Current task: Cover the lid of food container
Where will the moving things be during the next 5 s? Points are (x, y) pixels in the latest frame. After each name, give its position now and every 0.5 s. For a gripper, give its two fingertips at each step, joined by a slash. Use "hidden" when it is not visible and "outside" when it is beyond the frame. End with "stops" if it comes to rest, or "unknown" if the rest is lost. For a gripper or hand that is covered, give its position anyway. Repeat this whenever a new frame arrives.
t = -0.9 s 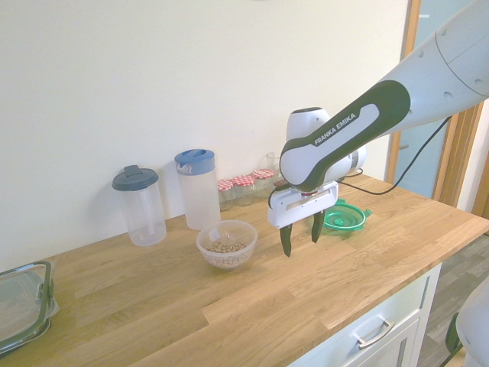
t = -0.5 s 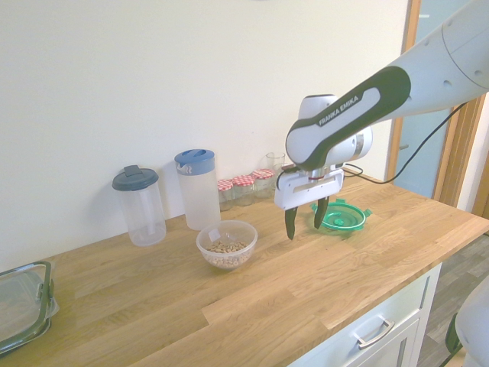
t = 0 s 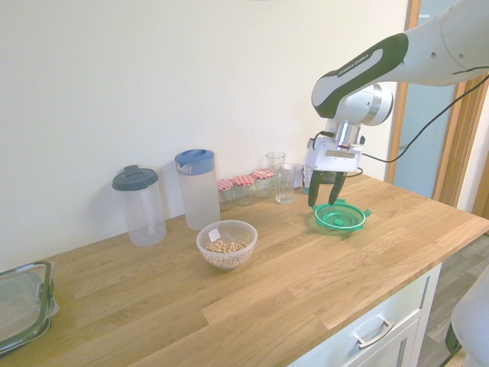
green plastic lid: (340, 217) (340, 217) (340, 217) (340, 217) (340, 217) (338, 218) (336, 218) (335, 219) (341, 214) (355, 167) (345, 146)
robot gripper: (311, 206)/(331, 204) (344, 192)/(359, 198) (345, 196)/(360, 202) (343, 201)/(359, 207) (342, 206)/(358, 213) (342, 211)/(353, 214) (342, 215)/(349, 216) (342, 220)/(347, 219) (351, 215)/(355, 213) (364, 163)/(368, 161) (351, 138)/(356, 135)

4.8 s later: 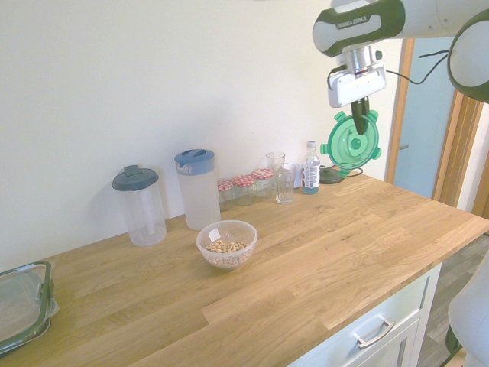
green plastic lid: (353, 142) (333, 152) (304, 157) (268, 182) (246, 196) (230, 206) (229, 214) (227, 222) (225, 229) (225, 234) (223, 239)
robot gripper: (360, 135)/(364, 133) (338, 142)/(342, 138) (303, 144)/(308, 139) (261, 171)/(265, 166) (237, 190)/(241, 185) (219, 206)/(222, 200) (218, 217)/(221, 209) (216, 228)/(220, 219) (215, 240)/(219, 229) (211, 249)/(226, 221) (209, 253)/(227, 218)

